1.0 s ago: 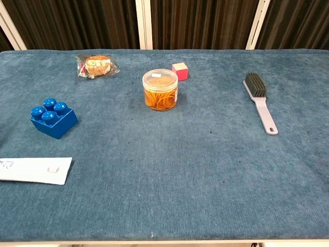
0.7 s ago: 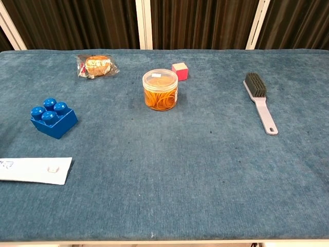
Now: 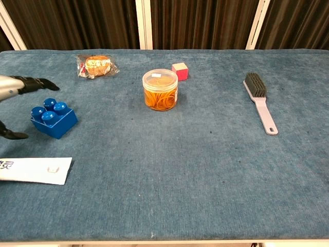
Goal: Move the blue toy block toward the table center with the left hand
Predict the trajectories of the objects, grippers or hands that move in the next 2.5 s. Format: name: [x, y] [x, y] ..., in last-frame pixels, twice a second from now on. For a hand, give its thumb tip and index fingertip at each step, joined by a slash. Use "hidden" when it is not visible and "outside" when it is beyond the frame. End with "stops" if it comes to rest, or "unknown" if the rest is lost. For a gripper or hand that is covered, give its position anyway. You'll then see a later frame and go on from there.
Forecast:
blue toy block: [54, 119] [58, 117] [98, 104] [141, 145] [144, 164] [144, 164]
left robot hand: [28, 136]/[59, 89] [45, 127]/[42, 105] [84, 116]/[75, 93] [123, 153]/[131, 126] [112, 168]/[141, 126] [50, 132]/[86, 70]

